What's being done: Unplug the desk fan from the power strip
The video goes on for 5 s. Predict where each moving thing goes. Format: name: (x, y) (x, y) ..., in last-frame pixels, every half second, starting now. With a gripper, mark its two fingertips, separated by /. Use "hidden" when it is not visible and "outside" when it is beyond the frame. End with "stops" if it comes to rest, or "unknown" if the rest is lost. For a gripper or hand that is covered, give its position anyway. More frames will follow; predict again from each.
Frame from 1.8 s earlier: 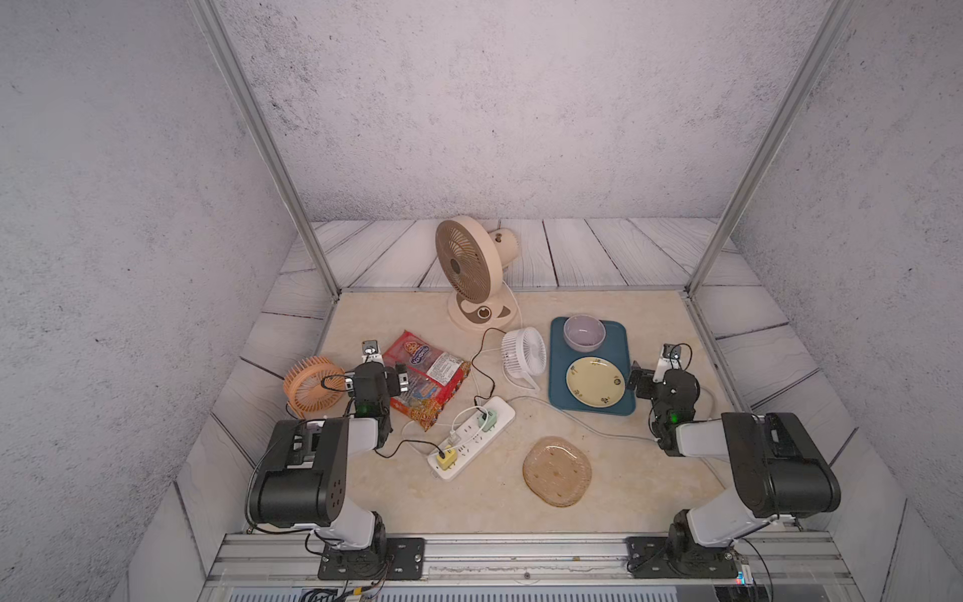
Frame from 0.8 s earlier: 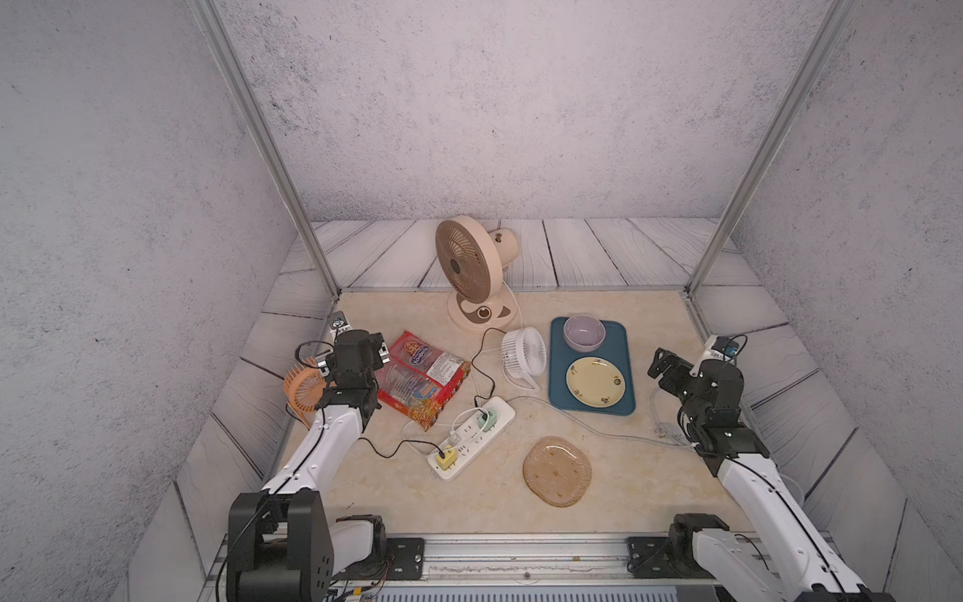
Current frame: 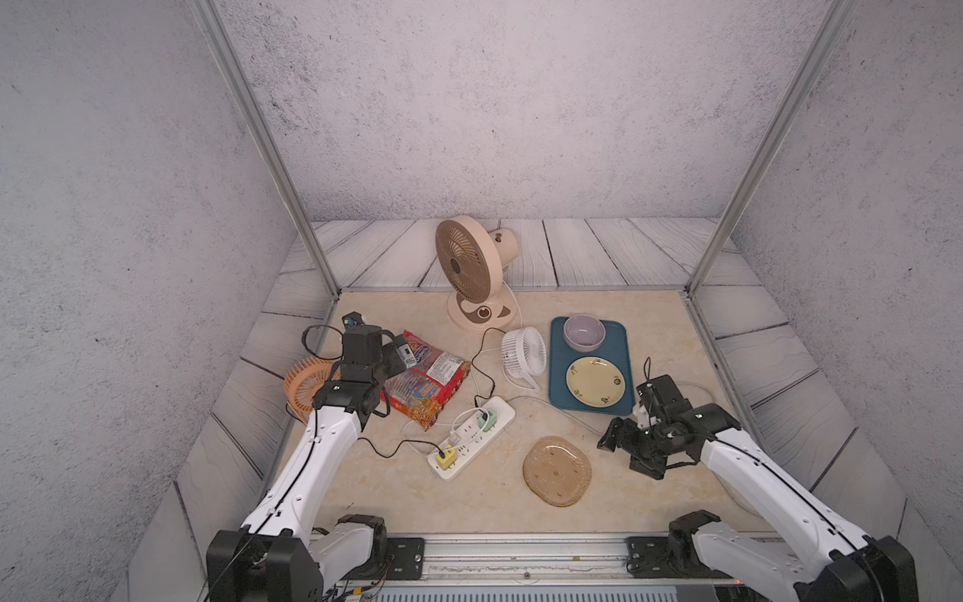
translucent brown plate: (557, 471) (557, 471) (567, 438) (577, 406) (587, 373) (650, 323) (660, 321) (658, 328) stops
robot's left gripper: (369, 359)/(405, 342) (371, 359)/(408, 343) (371, 358)/(408, 343) (368, 358)/(406, 343) (364, 341)/(403, 327) (373, 317)/(412, 305) (387, 328)/(425, 317) (419, 342)/(456, 333) (415, 352)/(453, 342) (397, 384)/(436, 374) (351, 430)/(392, 406)
robot's right gripper: (600, 446)/(630, 466) (582, 468)/(598, 477) (577, 476)/(589, 483) (576, 467)/(576, 468) (614, 389)/(615, 390) (679, 334)/(679, 334) (674, 345)/(674, 346) (674, 336)/(687, 355) (630, 349)/(648, 362) (598, 416)/(614, 422) (588, 414)/(599, 418)

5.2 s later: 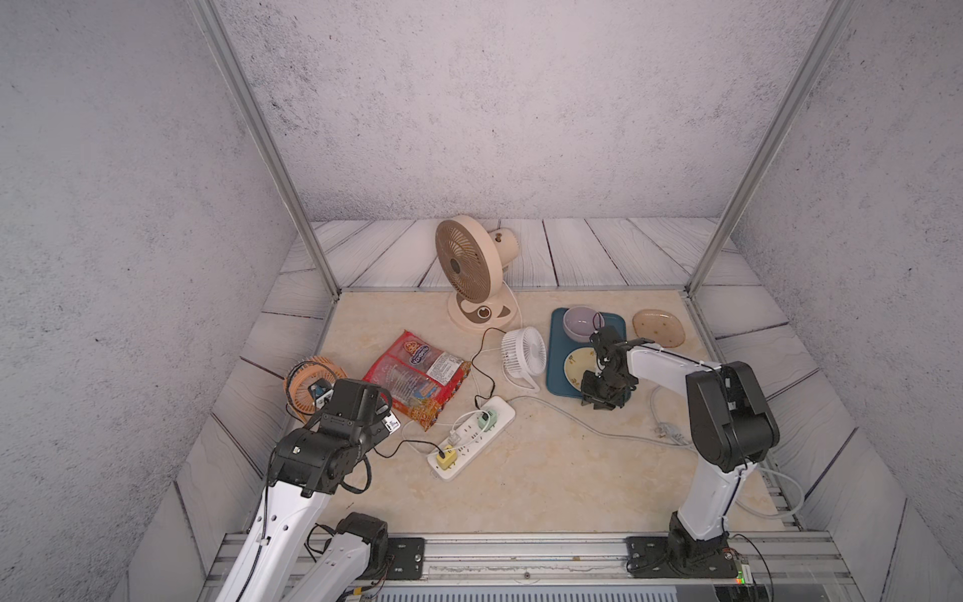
teal tray with dishes: (587, 354) (588, 331) stops
robot's left gripper: (343, 443)/(383, 413) (350, 470)/(384, 437) (379, 475)/(407, 448) (400, 493)/(420, 471) (412, 494)/(425, 472) (406, 495)/(418, 473) (384, 471)/(400, 450) (407, 402)/(427, 396) (443, 402)/(457, 403) (447, 413)/(463, 417) (391, 385)/(431, 377)
robot's right gripper: (585, 404)/(596, 407) (589, 376)/(599, 380) (595, 369)/(610, 375) (557, 403)/(579, 401) (516, 443)/(534, 424) (491, 431)/(509, 411) (481, 433)/(498, 411) (479, 425)/(495, 407) (478, 423)/(490, 409) (479, 422)/(489, 409) (483, 421)/(508, 394)

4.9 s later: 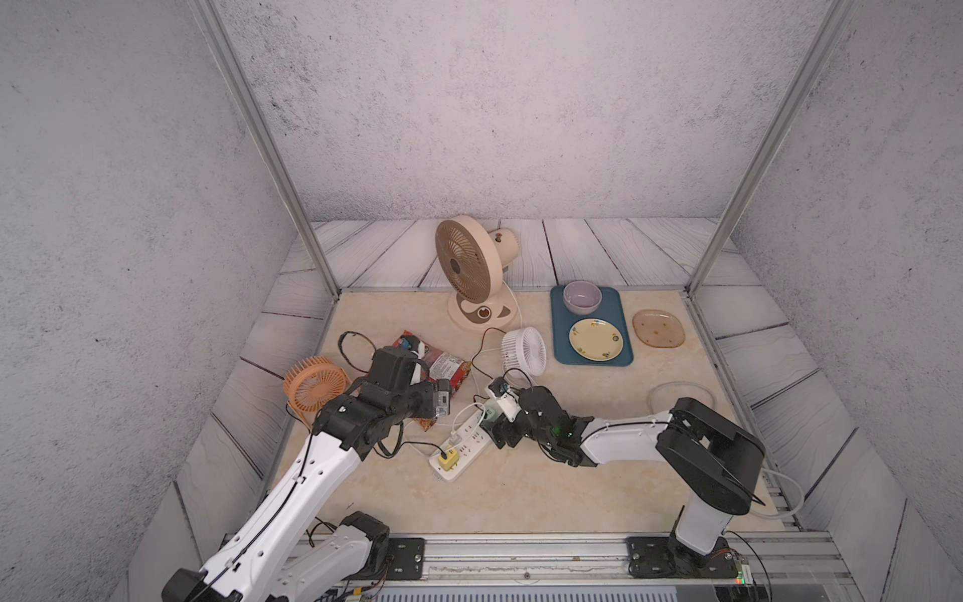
red snack bag: (415, 378) (415, 378) (417, 376) (421, 366) (419, 348) (408, 324) (400, 327) stops
robot's left gripper: (409, 389)/(449, 389) (380, 413)/(407, 384) (399, 409)/(417, 378) (411, 381)/(414, 373) (403, 328)/(406, 325) (399, 298)/(404, 293) (385, 300)/(408, 275) (415, 368)/(439, 355) (430, 403)/(448, 396) (440, 403)/(455, 403) (450, 419)/(467, 422)
robot's right gripper: (481, 423)/(503, 399) (507, 434)/(533, 405) (523, 435)/(551, 408) (532, 425)/(562, 401) (541, 422)/(572, 399) (549, 422)/(582, 400) (536, 439)/(563, 412) (496, 437)/(516, 410) (483, 431)/(503, 407) (478, 423)/(496, 401) (478, 422)/(494, 403)

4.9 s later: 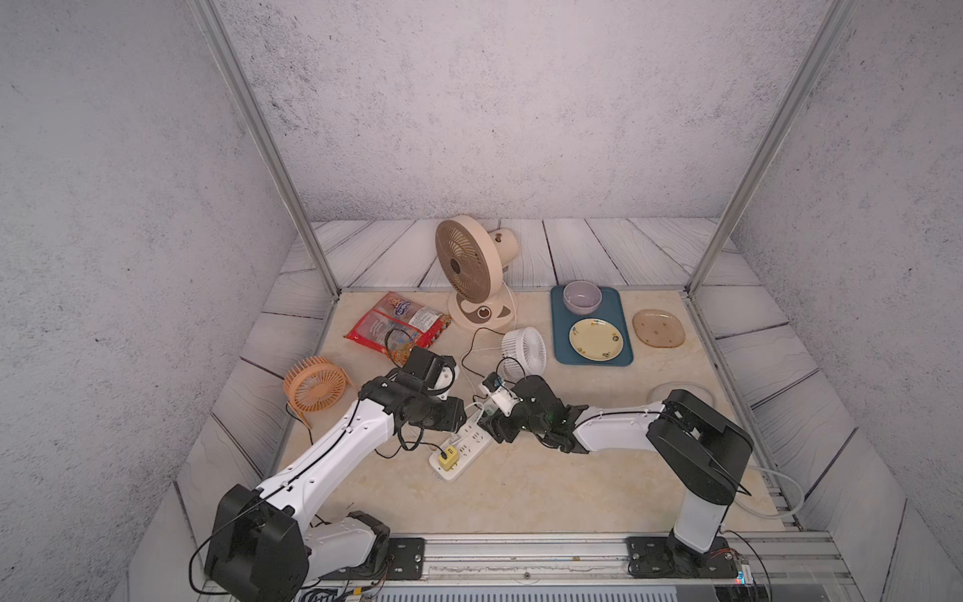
white power strip: (471, 438) (471, 438) (471, 438) (474, 437) (478, 436) (481, 434) (483, 433) (486, 433) (490, 433) stops
green plug adapter: (487, 420) (487, 420) (487, 420) (489, 417) (493, 416) (497, 415) (500, 415) (503, 414) (507, 414) stops
robot's left gripper: (449, 417)/(466, 419) (447, 426)/(458, 427) (451, 433)/(458, 434) (458, 433)/(461, 433) (461, 433)/(463, 434) (465, 433)/(467, 433) (468, 432)/(470, 432) (472, 431)/(474, 432) stops
robot's right gripper: (478, 422)/(494, 402) (478, 423)/(493, 404) (479, 424)/(491, 408) (480, 421)/(489, 409) (482, 421)/(491, 409) (487, 421)/(496, 409) (489, 420)/(498, 408) (494, 420)/(504, 407) (497, 420)/(506, 407) (498, 419)/(508, 407) (503, 416)/(514, 405)

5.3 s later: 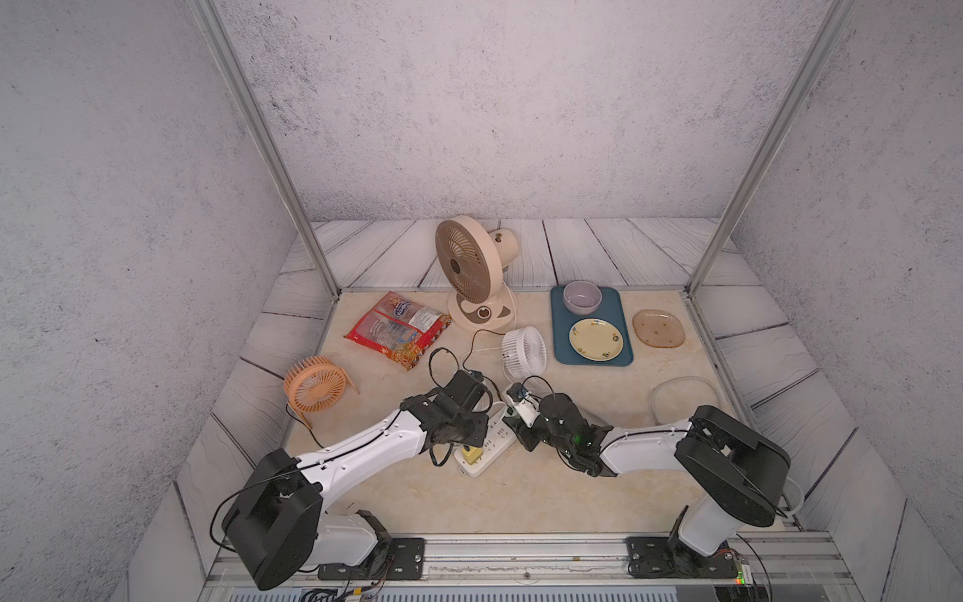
white power strip: (497, 435) (498, 435) (498, 435) (498, 435) (498, 435) (495, 440) (491, 453) stops
green plug adapter: (512, 414) (504, 396) (517, 366) (530, 337) (533, 323) (515, 359) (521, 369) (531, 373) (537, 381) (549, 383) (552, 384)
small white fan: (524, 357) (524, 357) (524, 357) (524, 357) (524, 357) (523, 355) (528, 346) (532, 340) stops
robot's left gripper: (477, 432)/(479, 432) (480, 434)/(481, 435) (478, 436)/(480, 436) (478, 437)/(480, 437) (478, 438)/(479, 438) (477, 437)/(479, 438) (446, 463)/(458, 466) (445, 441)/(468, 447) (429, 416)/(458, 419) (400, 413)/(435, 409) (403, 430)/(435, 425)
robot's right gripper: (502, 419)/(513, 407) (492, 399)/(504, 387) (510, 366)/(524, 357) (516, 329)/(531, 320) (521, 320)/(537, 311) (502, 370)/(514, 362) (509, 376)/(521, 370) (525, 361)/(538, 355) (529, 377)/(542, 371) (542, 387)/(560, 383) (532, 394)/(550, 383)

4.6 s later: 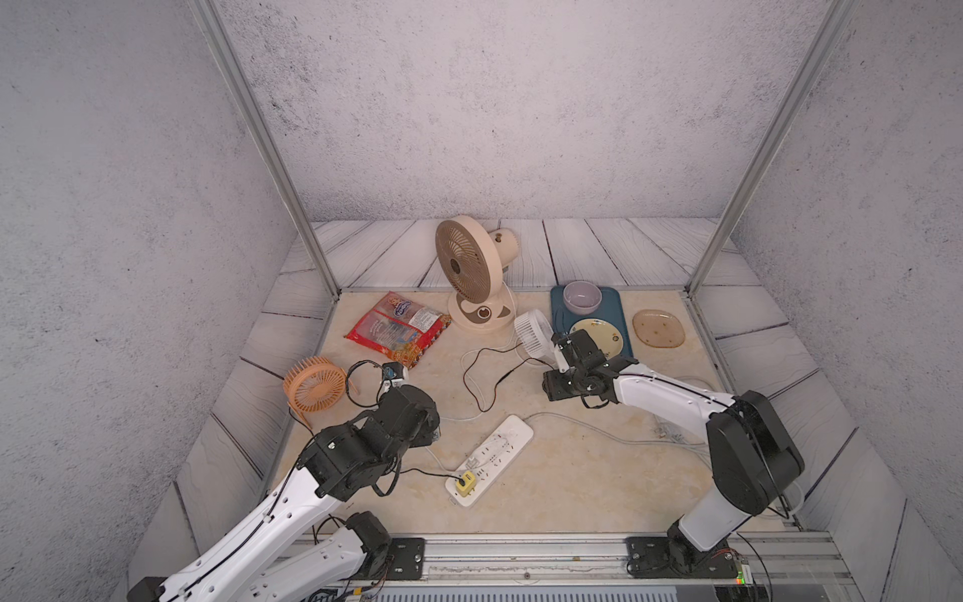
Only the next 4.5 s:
robot's left gripper: (398, 414)/(432, 410) (408, 437)/(439, 432) (430, 465)/(453, 463) (429, 473)/(451, 470) (431, 489)/(455, 483) (440, 488)/(456, 482) (444, 485)/(460, 478) (453, 479)/(461, 476) stops
robot's right gripper: (544, 386)/(566, 382) (520, 414)/(534, 398) (490, 460)/(495, 438) (481, 463)/(483, 448) (480, 464)/(481, 458) (479, 461)/(479, 459) (477, 458)/(477, 457) (475, 457)/(476, 455) stops

